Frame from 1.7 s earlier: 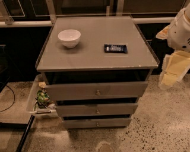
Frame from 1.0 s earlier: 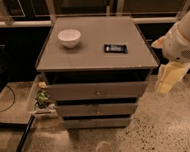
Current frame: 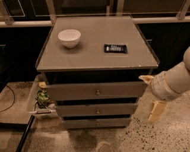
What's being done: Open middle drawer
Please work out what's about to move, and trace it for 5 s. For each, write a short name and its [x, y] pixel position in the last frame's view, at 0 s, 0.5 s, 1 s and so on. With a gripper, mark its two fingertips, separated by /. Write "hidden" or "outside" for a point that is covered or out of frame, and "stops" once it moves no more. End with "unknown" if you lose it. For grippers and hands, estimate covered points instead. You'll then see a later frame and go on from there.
robot gripper: [139, 77]/[150, 123] [138, 76]/[151, 121] [136, 79]/[149, 124] [132, 89]/[144, 130] [130, 95]/[141, 134] [129, 100]/[138, 136] [127, 102]/[134, 135] [124, 103]/[130, 134] [123, 103]/[129, 134] [120, 100]/[124, 130] [118, 99]/[121, 128]

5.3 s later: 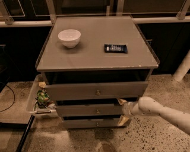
robot gripper: [117, 99]/[118, 126] [115, 99]/[116, 123] [114, 99]/[114, 120] [112, 101]/[112, 114] [112, 103]/[112, 112] [112, 103]/[112, 112] [112, 103]/[112, 112] [112, 104]/[113, 116] [113, 107]/[114, 122] [113, 113]/[114, 123] [114, 118]/[115, 124]

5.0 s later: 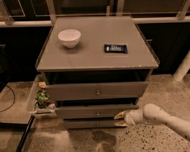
robot gripper: [114, 118]/[115, 124] [114, 112]/[116, 126] [113, 105]/[117, 128] [113, 100]/[117, 128] [114, 99]/[116, 125] [114, 99]/[116, 123] [114, 99]/[115, 121] [113, 102]/[114, 116] [114, 104]/[114, 116] [114, 106]/[113, 116] [114, 106]/[113, 116]

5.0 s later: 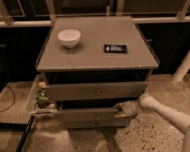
gray drawer with metal knob: [97, 111] [97, 113] [97, 114] stops
robot gripper: [114, 106]/[113, 116] [115, 107]/[118, 127] [116, 114]/[120, 132] [118, 122]/[120, 131] [118, 119]/[121, 136] [118, 115]/[124, 140] [119, 111]/[127, 144] [117, 109]/[124, 140] [115, 107]/[122, 137] [116, 108]/[121, 134] [116, 112]/[117, 128]

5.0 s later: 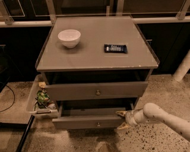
gray drawer with metal knob: [97, 115] [97, 117] [97, 118] [97, 117] [97, 118] [97, 119] [97, 121] stops
robot gripper: [116, 112]/[117, 128] [117, 115]/[117, 126] [119, 118]/[120, 128] [119, 118]/[120, 128] [120, 119]/[120, 129] [122, 120]/[125, 138] [124, 126]/[125, 137] [126, 129]/[126, 139] [126, 128]/[126, 139] [126, 128]/[129, 144] [126, 120]/[134, 151]

